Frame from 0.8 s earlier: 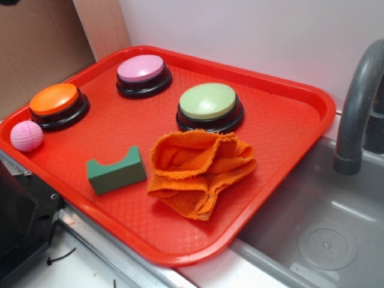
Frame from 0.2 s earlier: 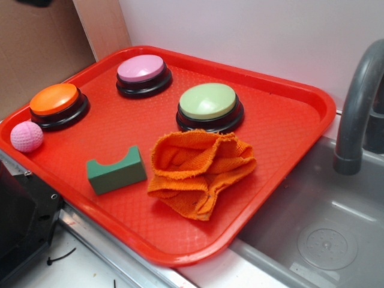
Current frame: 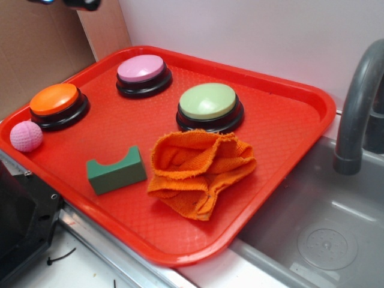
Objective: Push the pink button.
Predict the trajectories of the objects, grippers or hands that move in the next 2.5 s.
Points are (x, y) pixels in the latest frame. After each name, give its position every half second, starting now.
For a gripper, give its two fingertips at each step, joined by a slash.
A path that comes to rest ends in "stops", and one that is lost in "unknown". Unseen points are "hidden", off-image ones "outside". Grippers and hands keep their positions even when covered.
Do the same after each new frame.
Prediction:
robot's right gripper: (47, 4)/(84, 9) (99, 37)/(132, 45) (118, 60)/(145, 71) (116, 60)/(144, 71) (98, 38)/(127, 51) (87, 23)/(118, 36)

